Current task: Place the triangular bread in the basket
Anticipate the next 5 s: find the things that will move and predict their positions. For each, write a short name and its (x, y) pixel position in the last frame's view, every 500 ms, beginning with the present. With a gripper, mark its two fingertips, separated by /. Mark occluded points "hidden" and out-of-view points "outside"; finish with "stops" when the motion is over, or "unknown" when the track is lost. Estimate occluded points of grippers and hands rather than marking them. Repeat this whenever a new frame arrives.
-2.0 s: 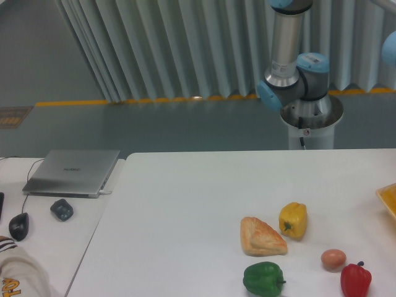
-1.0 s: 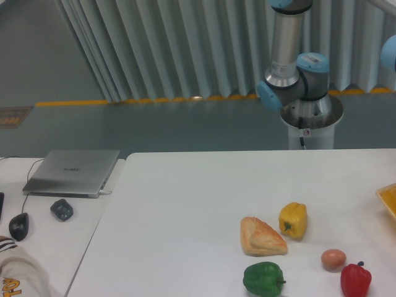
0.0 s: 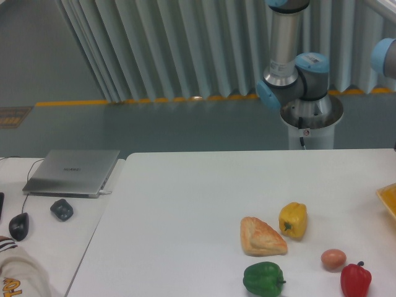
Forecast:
gripper: outside outside/(373, 174) (356, 198)/(323, 181) (314, 208)/(280, 195) (283, 220)/(253, 206) (274, 232)/(246, 216) (277, 235)/(250, 218) (276, 237)/(250, 221) (272, 240)/(246, 223) (263, 238)/(257, 233) (260, 233)/(260, 233)

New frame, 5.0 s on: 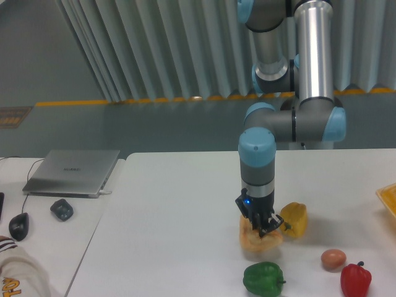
triangular bread: (259, 235) (258, 223) (307, 205) hidden hidden hidden hidden hidden hidden hidden hidden
gripper: (260, 233)/(260, 233) (259, 219)/(259, 219) (295, 201)/(294, 201) (375, 190)/(373, 189) outside outside outside outside outside outside outside

